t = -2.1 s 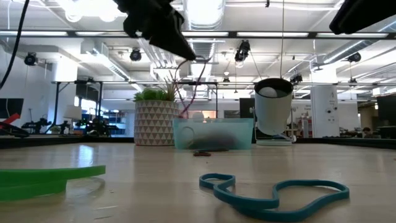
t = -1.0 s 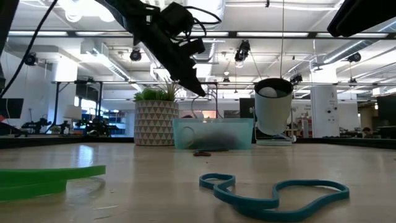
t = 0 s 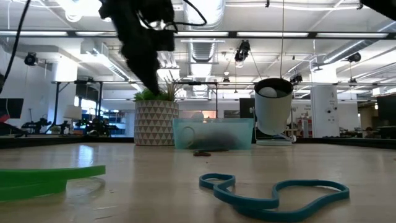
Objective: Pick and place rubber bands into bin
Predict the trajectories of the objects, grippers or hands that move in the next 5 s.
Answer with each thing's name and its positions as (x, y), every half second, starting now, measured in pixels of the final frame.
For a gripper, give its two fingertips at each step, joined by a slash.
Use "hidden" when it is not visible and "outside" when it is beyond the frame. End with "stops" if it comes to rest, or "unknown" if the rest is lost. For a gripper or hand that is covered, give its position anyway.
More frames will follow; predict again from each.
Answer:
robot's left gripper: (160, 95)/(159, 95) (121, 92)/(115, 90) (115, 70)/(109, 67) (115, 70)/(108, 67) (116, 72)/(109, 69) (116, 73)/(109, 70) (116, 73)/(109, 70) (116, 74)/(109, 71) stops
robot's right gripper: outside outside outside outside outside outside outside outside outside (345, 144)/(345, 144) (281, 96)/(281, 96)

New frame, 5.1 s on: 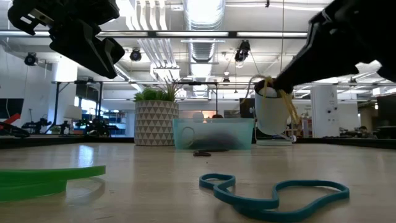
yellow rubber band: (272, 97) (257, 95) (241, 109) (225, 111) (214, 120) (213, 135) stops
green rubber band: (49, 175) (49, 175) (49, 175) (49, 175) (49, 175) (49, 175) (49, 175) (49, 175) (49, 175) (49, 175) (69, 163)
robot's left gripper: (115, 77)/(108, 74) (114, 77)/(108, 74) (115, 82)/(110, 79) (115, 98)/(110, 95) (116, 103)/(111, 101) (117, 103)/(112, 100) (95, 124)/(82, 119) (112, 146)/(96, 143) (107, 155)/(87, 152) (109, 176)/(87, 174) (97, 176)/(94, 176)
robot's right gripper: (276, 87)/(276, 87) (257, 78)/(257, 78) (238, 92)/(238, 92) (216, 89)/(216, 89) (211, 101)/(211, 101) (207, 104)/(212, 104) (205, 101)/(207, 100) (232, 76)/(229, 74) (255, 51)/(251, 49) (255, 50)/(251, 48) (257, 54)/(253, 52)

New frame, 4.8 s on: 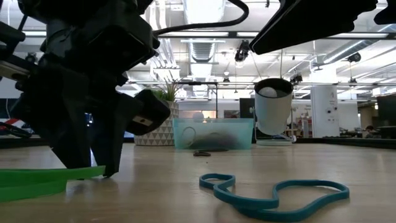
green rubber band: (49, 175) (98, 144) (161, 89) (195, 75) (202, 98) (209, 121) (210, 121) (210, 121) (209, 126) (209, 135) (209, 136)
robot's left gripper: (107, 175)/(87, 175) (111, 159)/(111, 159) (183, 68)/(183, 68) (202, 53)/(202, 53) (205, 82)/(205, 82) (209, 108)/(209, 108) (209, 106)/(209, 106) (209, 105)/(210, 106) (207, 107)/(208, 109) (206, 105)/(207, 107) (200, 74)/(200, 74)
robot's right gripper: (255, 52)/(251, 50) (258, 59)/(255, 57) (258, 60)/(255, 58) (258, 60)/(255, 59) (253, 53)/(252, 55) (253, 54)/(253, 56) (255, 59)/(255, 60) (255, 59)/(255, 60) (255, 61)/(254, 61) (253, 67)/(252, 66) (252, 72)/(251, 70)

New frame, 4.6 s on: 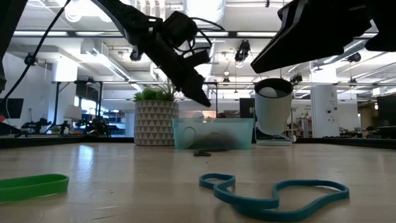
teal rubber band: (274, 197) (274, 197) (274, 197) (274, 197) (274, 197) (274, 197) (270, 196) (218, 140) (219, 102) (194, 92) (199, 106)
robot's left gripper: (206, 103)/(207, 104) (188, 64)/(186, 62) outside outside outside outside outside outside outside outside (47, 5)/outside
robot's right gripper: (254, 69)/(253, 68) (249, 74)/(248, 72) (253, 89)/(248, 91) (317, 156)/(303, 155) (300, 160)/(287, 158) (299, 217)/(288, 211) (282, 188)/(282, 188) (244, 84)/(244, 84) (211, 51)/(211, 51) (197, 69)/(197, 69) (203, 78)/(204, 78)

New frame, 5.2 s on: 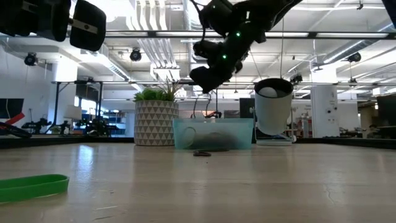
green rubber band: (33, 188) (33, 188) (33, 188) (33, 188) (34, 188) (34, 188) (35, 188) (34, 184) (33, 188) (28, 189) (44, 173)
teal rubber band: (202, 112) (204, 136) stops
robot's left gripper: (47, 8)/outside (46, 14)/(25, 7) (42, 103)/(20, 98) (59, 135)/(33, 133) (80, 169)/(59, 171) (58, 179)/(34, 180) (63, 173)/(39, 173) (79, 152)/(57, 151) (57, 175)/(32, 175) (53, 184)/(32, 186) (70, 174)/(70, 174)
robot's right gripper: (204, 90)/(204, 90) (206, 105)/(210, 103) (211, 78)/(213, 77) (248, 19)/(244, 21) outside outside outside outside stops

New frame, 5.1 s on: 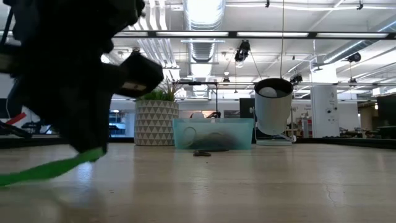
green rubber band: (48, 169) (128, 100) (186, 70) (209, 80) (220, 117) (219, 138) stops
robot's left gripper: (93, 160)/(93, 160) (176, 58)/(176, 58) (185, 57)/(185, 57) (211, 67)/(211, 67) (218, 100)/(218, 100) (215, 98)/(217, 100) (195, 105)/(192, 103) (191, 143)/(185, 144) (200, 151)/(194, 153) (196, 154)/(190, 155) (197, 154)/(189, 158)
robot's right gripper: outside outside outside outside outside outside (303, 6)/(300, 6) (297, 16)/(295, 15) stops

